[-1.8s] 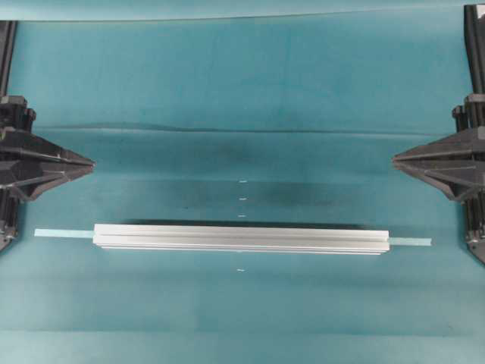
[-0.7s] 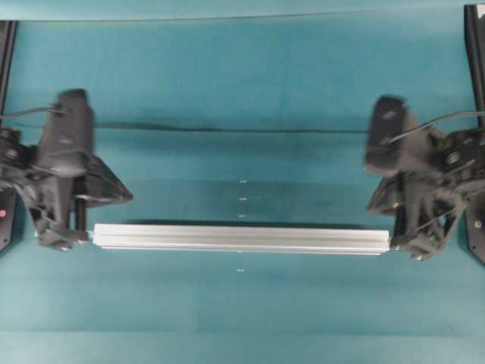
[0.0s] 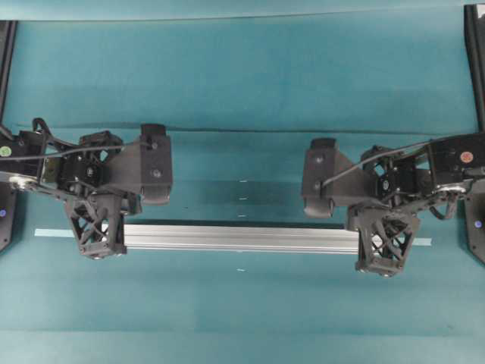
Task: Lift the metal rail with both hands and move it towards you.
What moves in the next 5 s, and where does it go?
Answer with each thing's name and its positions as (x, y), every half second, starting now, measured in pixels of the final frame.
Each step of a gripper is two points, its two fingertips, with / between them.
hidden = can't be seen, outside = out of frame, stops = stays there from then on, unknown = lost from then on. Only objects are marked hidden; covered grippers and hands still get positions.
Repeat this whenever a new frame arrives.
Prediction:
silver metal rail: (241, 239) (241, 239) (241, 239) (241, 239) (241, 239) (241, 239) (241, 239) (241, 239) (242, 235) (243, 220) (245, 205)
robot's left gripper: (154, 213)/(154, 213) (152, 213)/(152, 215) (152, 190)/(147, 245) (160, 199)/(156, 252) (165, 206)/(161, 258) (171, 212)/(168, 262) (169, 214)/(166, 263) (169, 222)/(167, 255) (168, 233)/(167, 249) (169, 231)/(167, 247) (158, 206)/(157, 225)
robot's right gripper: (345, 233)/(345, 232) (338, 246)/(335, 220) (335, 256)/(331, 204) (334, 257)/(331, 206) (331, 260)/(328, 209) (329, 262)/(326, 214) (331, 271)/(329, 224) (328, 266)/(327, 229) (327, 257)/(326, 238) (326, 253)/(326, 234) (344, 226)/(344, 204)

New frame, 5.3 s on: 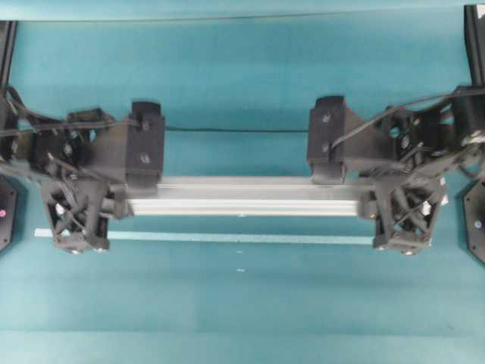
silver metal rail: (246, 196) (248, 179) (250, 167) (252, 169) (250, 181) (245, 196) (241, 206) (241, 214) (241, 220) stops
robot's left gripper: (150, 190)/(149, 211) (139, 168)/(138, 191) (141, 156)/(140, 181) (139, 154)/(139, 178) (155, 173)/(155, 192) (157, 191)/(157, 208) (161, 199)/(161, 215) (164, 208)/(164, 224) (164, 214)/(165, 230) stops
robot's right gripper: (360, 219)/(360, 196) (385, 207)/(386, 180) (389, 200)/(389, 173) (386, 202)/(387, 175) (359, 201)/(361, 178) (336, 217)/(337, 198) (326, 225)/(328, 207) (328, 234)/(329, 215) (326, 236)/(327, 218) stops

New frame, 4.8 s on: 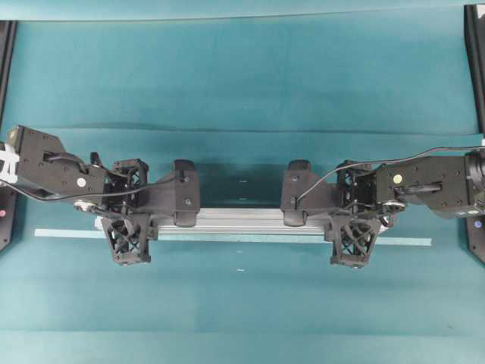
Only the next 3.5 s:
robot's left gripper: (166, 214)/(166, 230) (166, 215)/(166, 231) (166, 213)/(166, 233) (165, 201)/(168, 243) (164, 196)/(165, 243) (152, 176)/(147, 231) (135, 162)/(129, 222) (116, 148)/(107, 213)
robot's right gripper: (327, 239)/(328, 221) (326, 239)/(327, 221) (326, 239)/(327, 221) (324, 255)/(330, 212) (317, 242)/(323, 195) (334, 214)/(340, 161) (368, 199)/(371, 140) (391, 182)/(395, 121)

